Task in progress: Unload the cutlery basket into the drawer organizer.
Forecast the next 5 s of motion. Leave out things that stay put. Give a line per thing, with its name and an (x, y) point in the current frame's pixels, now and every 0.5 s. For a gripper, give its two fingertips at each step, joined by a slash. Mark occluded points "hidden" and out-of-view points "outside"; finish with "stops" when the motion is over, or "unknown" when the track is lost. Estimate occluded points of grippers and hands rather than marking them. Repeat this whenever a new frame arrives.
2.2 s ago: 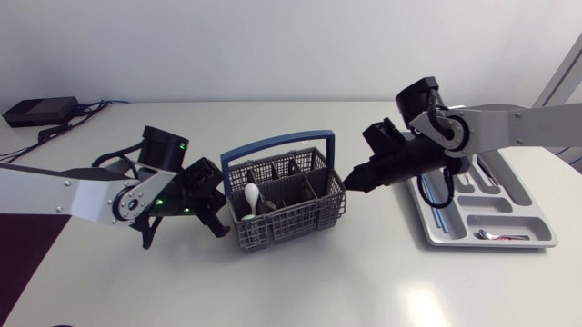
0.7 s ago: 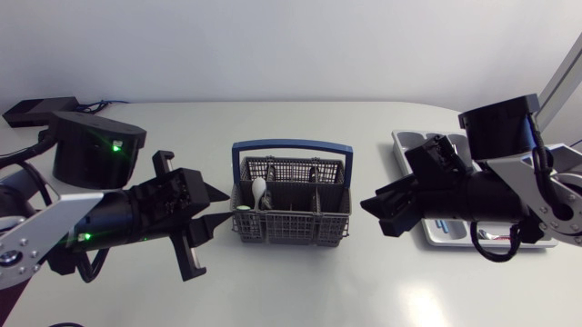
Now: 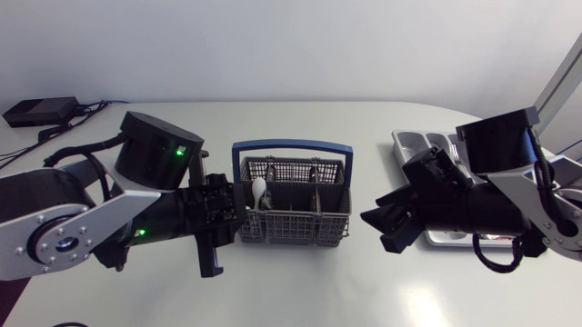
green plastic spoon: hidden hidden hidden (253, 195) (260, 153) (320, 173) (323, 173) (324, 173) (324, 173) (326, 181) (382, 191)
robot's left gripper: (245, 200)/(247, 217) (245, 197)/(246, 210) (247, 200)/(247, 204) (241, 177)/(241, 178) (247, 138)/(248, 140) (308, 156)/(309, 157) (309, 148)/(310, 149) (313, 157)/(314, 158) (313, 158)/(314, 158) (303, 113)/(323, 113) (251, 93)/(274, 109)
robot's right gripper: (360, 219)/(377, 205) (360, 223)/(377, 208) (360, 224)/(377, 209) (360, 223)/(376, 208) (369, 220)/(388, 201) (344, 209)/(363, 187) (316, 177)/(337, 156) (316, 173)/(326, 162) (318, 170)/(320, 168) (318, 179)/(320, 176) (370, 191)/(372, 189)

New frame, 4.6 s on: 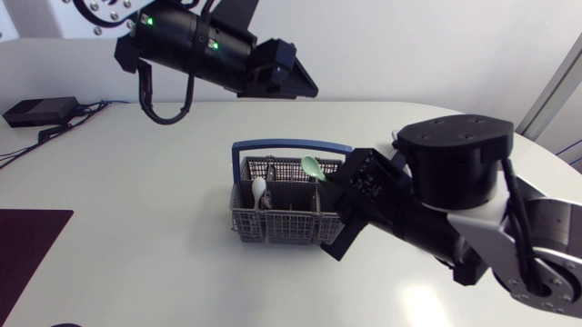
green plastic spoon: (326, 183) (396, 193) (445, 202) (489, 213) (506, 227) stops
robot's left gripper: (298, 94)/(321, 92) (242, 105)/(263, 127) (247, 143)/(259, 176) (259, 153)/(266, 188) (266, 170)/(266, 209) (271, 177)/(266, 217) (269, 192)/(256, 226) (276, 191)/(264, 211) (274, 188)/(265, 205) (262, 177)/(259, 201) (252, 181)/(253, 205)
robot's right gripper: (322, 183)/(323, 180) (384, 192)/(385, 190) (432, 209)/(433, 207) (477, 213)/(477, 211) (498, 228)/(497, 226) (500, 230)/(500, 214) (476, 230)/(480, 208) (449, 250)/(453, 228) (424, 238)/(430, 217) (324, 201)/(335, 182) (273, 209)/(285, 195)

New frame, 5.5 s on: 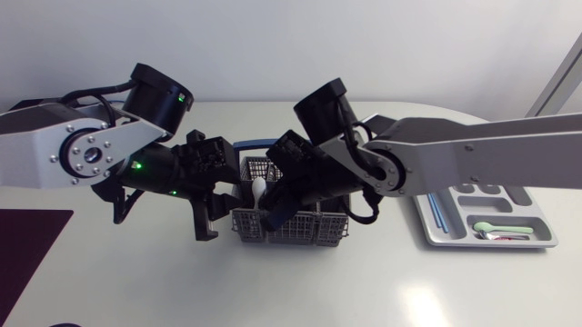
small metal spoon: hidden hidden hidden (308, 168) (401, 168) (499, 192) (517, 216) (514, 232) stops
robot's left gripper: (241, 182)/(245, 206) (238, 182)/(243, 206) (242, 185)/(246, 209) (246, 185)/(250, 211) (245, 186)/(250, 211) (247, 186)/(252, 211) (249, 188)/(254, 214) (249, 189)/(254, 215) (245, 184)/(250, 210) (243, 187)/(248, 213) (234, 188)/(241, 213)
robot's right gripper: (259, 206)/(270, 194) (263, 207)/(267, 203) (263, 194)/(264, 194) (292, 148)/(292, 147) (401, 162)/(401, 162) (494, 187)/(494, 187) (510, 208)/(510, 208) (511, 224)/(514, 223) (499, 225)/(521, 217) (482, 215)/(508, 202) (404, 210)/(427, 193)

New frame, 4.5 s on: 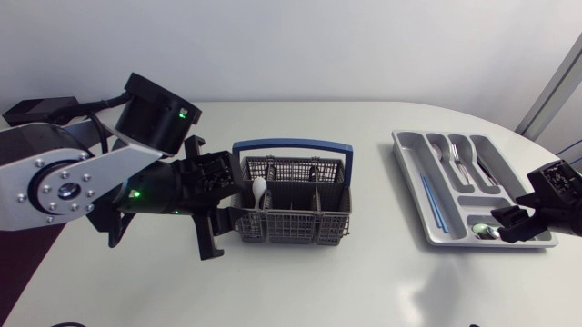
robot's left gripper: (243, 187)/(248, 213) (234, 188)/(240, 213) (238, 181)/(247, 203) (257, 183)/(270, 202) (257, 175)/(271, 193) (255, 165)/(270, 184) (233, 186)/(245, 206) (229, 191)/(239, 213) (229, 193)/(239, 215) stops
robot's right gripper: (488, 216)/(514, 203) (410, 209)/(433, 193) (361, 199)/(385, 181) (356, 196)/(381, 179) (352, 195)/(377, 177) (338, 203)/(361, 183) (274, 195)/(297, 176) (250, 196)/(273, 180) (252, 188)/(275, 173) (241, 196)/(263, 181) (230, 198)/(253, 181)

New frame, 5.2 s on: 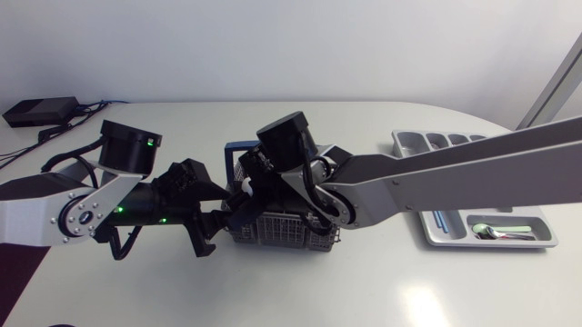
white plastic spoon: (248, 198) (248, 198) (248, 198) hidden hidden hidden (236, 206) hidden hidden (242, 164) (321, 158)
robot's left gripper: (232, 196)/(242, 218) (222, 194)/(232, 217) (210, 194)/(221, 216) (214, 201)/(225, 222) (221, 204)/(231, 225) (227, 206)/(236, 227) (228, 206)/(237, 227) (231, 206)/(240, 227) (230, 206)/(240, 227) (231, 206)/(241, 228) (221, 194)/(232, 217)
robot's right gripper: (230, 200)/(251, 185) (239, 195)/(257, 182) (243, 191)/(262, 178) (244, 184)/(262, 171) (243, 190)/(257, 180) (233, 197)/(241, 190) (231, 206)/(238, 200) (226, 205)/(228, 203) (226, 201)/(226, 201) (233, 151)/(233, 151) (309, 133)/(309, 133)

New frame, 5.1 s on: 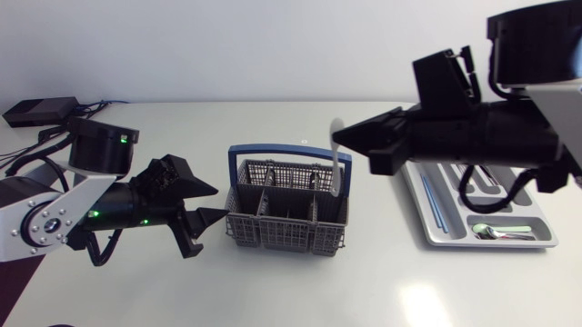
gray cutlery basket with blue handle: (288, 201) (288, 201) (288, 201) (288, 201) (288, 201) (288, 201) (288, 201) (283, 192) (282, 183) stops
white plastic spoon: (336, 156) (443, 183) (502, 209) (518, 222) (511, 235) stops
robot's left gripper: (219, 191)/(230, 214) (215, 184)/(227, 206) (216, 185)/(229, 208) (217, 186)/(229, 210) (214, 186)/(227, 209) (207, 186)/(220, 208) (209, 193)/(222, 213) (216, 197)/(228, 216) (219, 190)/(231, 208) (219, 187)/(231, 204) (218, 184)/(231, 202)
robot's right gripper: (331, 137)/(331, 137) (448, 172)/(448, 172) (498, 196)/(498, 196) (512, 208)/(512, 208) (508, 232)/(520, 219) (459, 219)/(479, 194) (361, 234)/(379, 210) (339, 216)/(359, 196) (336, 203)/(356, 185) stops

